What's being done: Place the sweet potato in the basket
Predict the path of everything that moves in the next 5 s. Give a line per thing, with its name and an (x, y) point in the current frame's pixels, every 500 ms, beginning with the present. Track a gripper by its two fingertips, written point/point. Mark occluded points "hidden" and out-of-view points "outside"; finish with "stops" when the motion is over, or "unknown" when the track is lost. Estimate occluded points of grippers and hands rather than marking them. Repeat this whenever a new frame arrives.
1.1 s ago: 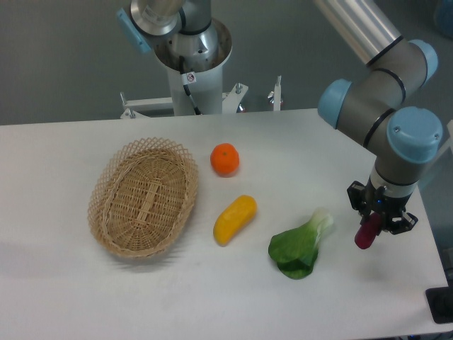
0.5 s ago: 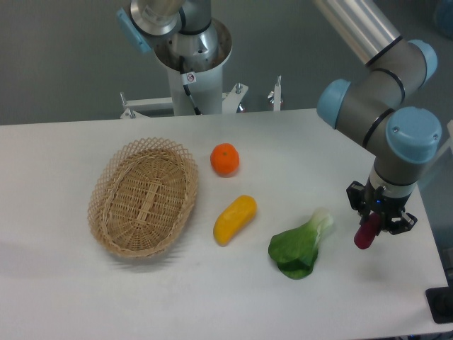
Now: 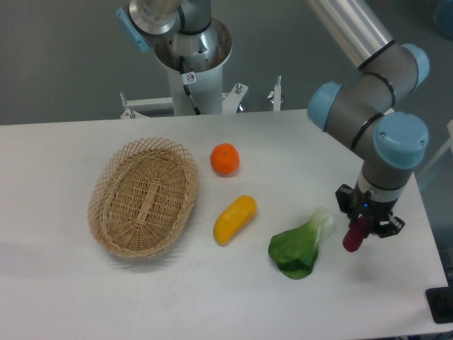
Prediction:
purple sweet potato: (357, 233) (326, 237) (289, 234) (239, 216) (193, 207) (167, 198) (161, 200) (158, 195) stops
gripper: (369, 232)/(357, 224) (336, 242)/(325, 234) (302, 234)/(292, 226) (252, 215)/(243, 207) (191, 211)/(185, 201) (167, 200)/(161, 188) (171, 207)/(156, 177) (221, 217)/(200, 189) (285, 231)/(257, 204) (339, 232)/(307, 206) (366, 229)/(333, 202)

